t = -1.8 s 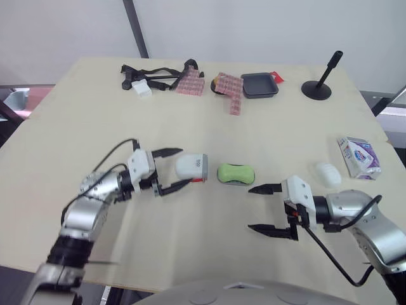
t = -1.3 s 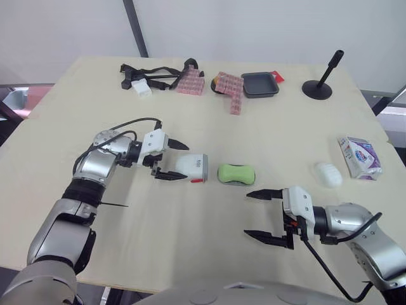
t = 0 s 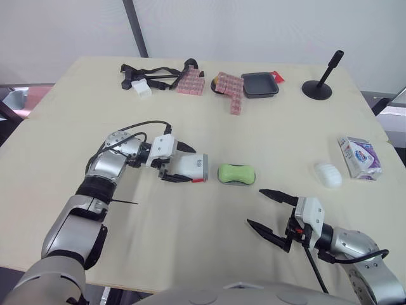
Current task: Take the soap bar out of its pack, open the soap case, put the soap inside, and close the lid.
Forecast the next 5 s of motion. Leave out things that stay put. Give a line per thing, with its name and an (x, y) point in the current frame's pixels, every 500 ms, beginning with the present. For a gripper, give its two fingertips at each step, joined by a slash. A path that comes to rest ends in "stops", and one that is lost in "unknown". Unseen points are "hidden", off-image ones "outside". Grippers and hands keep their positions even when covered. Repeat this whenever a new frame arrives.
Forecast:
white soap case with grey rim and red latch: (192, 168) (193, 167) (194, 166) (194, 170) (194, 192) (193, 198) (193, 198) (193, 198) (193, 197) (192, 196) (197, 188)
green soap bar on grey insert: (236, 174) (236, 174) (236, 174) (236, 174) (236, 174) (236, 174) (236, 173) (237, 173) (237, 172) (237, 171) (250, 180)
left gripper: (197, 152)/(193, 180) (196, 152)/(193, 179) (196, 152)/(193, 178) (196, 155)/(192, 182) (196, 176)/(191, 206) (196, 182)/(191, 212) (196, 181)/(191, 212) (195, 181)/(191, 212) (195, 180)/(190, 211) (195, 179)/(190, 210) (198, 172)/(195, 201)
right gripper: (259, 191)/(247, 220) (257, 191)/(244, 221) (254, 191)/(242, 222) (257, 186)/(245, 217) (254, 165)/(249, 194) (239, 159)/(237, 186) (232, 159)/(231, 185) (233, 161)/(232, 186) (235, 162)/(233, 185) (236, 162)/(234, 183) (248, 170)/(250, 192)

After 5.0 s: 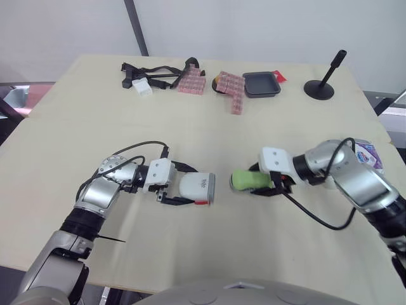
white soap case with grey rim and red latch: (197, 188) (204, 186) (207, 186) (211, 184) (214, 182) (214, 182) (214, 182) (214, 182) (215, 181) (215, 180) (216, 177)
green soap bar on grey insert: (250, 180) (247, 190) (237, 186) (235, 183) (235, 182) (236, 183) (235, 183) (231, 182) (224, 181) (221, 180) (223, 177)
left gripper: (198, 172)/(195, 201) (206, 169)/(202, 199) (209, 169)/(206, 199) (213, 167)/(210, 197) (215, 166)/(213, 196) (215, 166)/(213, 196) (215, 166)/(213, 196) (215, 166)/(213, 196) (216, 166)/(214, 195) (216, 164)/(214, 193) (218, 161)/(215, 191)
right gripper: (248, 170)/(250, 192) (244, 179)/(247, 203) (238, 174)/(239, 198) (235, 173)/(235, 197) (238, 172)/(238, 199) (249, 173)/(249, 205) (252, 179)/(253, 197) (252, 185)/(252, 188) (243, 183)/(243, 187) (251, 183)/(247, 191) (255, 188)/(251, 196)

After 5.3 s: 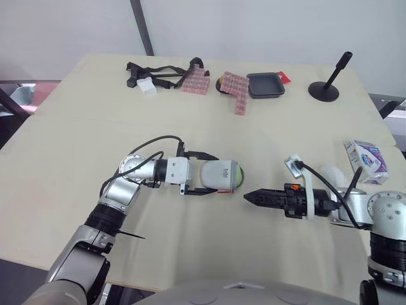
white soap case with grey rim and red latch: (218, 176) (224, 178) (226, 178) (228, 178) (227, 176) (226, 177) (228, 180) (237, 181) (250, 178) (259, 175) (260, 173)
green soap bar on grey insert: (225, 176) (231, 177) (233, 177) (234, 178) (233, 176) (233, 177) (235, 179) (244, 179) (256, 175) (264, 171) (265, 170)
left gripper: (219, 159)/(218, 190) (225, 161)/(223, 192) (227, 161)/(226, 193) (229, 161)/(228, 193) (228, 159)/(227, 191) (228, 159)/(227, 192) (223, 160)/(222, 193) (220, 160)/(218, 191) (232, 158)/(233, 188) (245, 156)/(248, 186) (254, 154)/(257, 185)
right gripper: (246, 196)/(244, 196) (234, 186)/(230, 184) (233, 184)/(229, 181) (232, 182)/(229, 178) (233, 180)/(230, 176) (233, 181)/(229, 177) (235, 184)/(232, 181) (243, 184)/(241, 184) (255, 175)/(254, 185) (262, 168)/(261, 184) (261, 167)/(260, 184)

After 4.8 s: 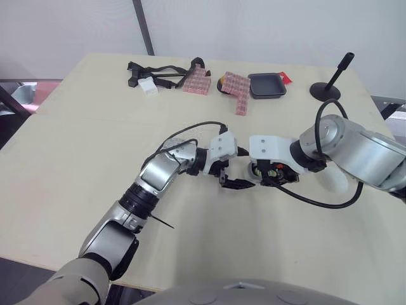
white soap case with grey rim and red latch: (260, 173) (259, 173) (259, 173) (259, 173) (258, 175) (248, 178) (235, 182) (227, 186) (226, 189) (226, 186) (228, 185)
green soap bar on grey insert: (265, 170) (264, 170) (264, 170) (263, 171) (262, 173) (251, 176) (237, 180) (228, 184) (227, 187) (228, 185) (230, 183)
left gripper: (253, 154)/(256, 185) (255, 154)/(258, 185) (255, 161)/(257, 184) (255, 163)/(257, 183) (255, 163)/(257, 183) (243, 166)/(245, 187) (228, 169)/(231, 191) (219, 173)/(223, 195) (219, 176)/(223, 198) (219, 173)/(223, 196) (221, 172)/(225, 194)
right gripper: (262, 167)/(261, 184) (261, 167)/(259, 184) (261, 167)/(259, 184) (260, 165)/(259, 186) (259, 163)/(257, 189) (257, 167)/(254, 195) (254, 173)/(251, 202) (251, 180)/(247, 212) (262, 178)/(255, 207) (337, 180)/(321, 201) (341, 161)/(318, 170)

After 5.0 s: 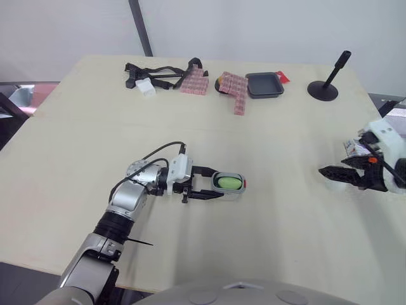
white soap case with grey rim and red latch: (228, 185) (231, 186) (233, 186) (234, 186) (235, 187) (235, 187) (240, 184) (246, 181) stops
green soap bar on grey insert: (230, 183) (232, 184) (234, 184) (235, 184) (236, 184) (236, 185) (241, 182) (247, 179) hidden hidden hidden
white ribbed soap case lid: (333, 178) (338, 180) (339, 182) (334, 176) (325, 166) (315, 156) (293, 159) (267, 166) (254, 170) (250, 172) (248, 173)
left gripper: (221, 172)/(225, 194) (224, 173)/(227, 195) (225, 173)/(229, 195) (226, 173)/(229, 195) (227, 173)/(230, 195) (228, 173)/(231, 196) (233, 172)/(236, 193) (239, 169)/(242, 190) stops
right gripper: (341, 161)/(318, 170) (343, 168)/(326, 181) (340, 173)/(324, 184) (333, 170)/(319, 179) (326, 161)/(313, 172) (319, 152)/(308, 164) (298, 156)/(290, 169) (272, 163)/(268, 177) (260, 166)/(257, 180) (256, 166)/(253, 180) (254, 166)/(252, 180)

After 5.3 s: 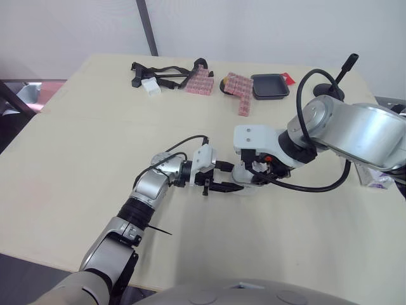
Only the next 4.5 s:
white soap case with grey rim and red latch: (248, 180) (248, 179) (246, 180) (246, 180) (244, 181) (239, 180) stops
white ribbed soap case lid: (249, 173) (248, 172) (247, 173) (246, 174) (244, 175) (239, 174) stops
left gripper: (241, 168)/(244, 188) (241, 168)/(244, 187) (240, 168)/(243, 187) (239, 169)/(242, 189) (237, 170)/(240, 190) (232, 169)/(235, 189) stops
right gripper: (254, 166)/(252, 180) (254, 165)/(251, 180) (252, 165)/(250, 180) (260, 168)/(258, 194) (268, 171)/(265, 202) (279, 171)/(267, 195) (280, 168)/(274, 176) (263, 160)/(261, 164) (244, 152)/(243, 154) (235, 159)/(234, 162)

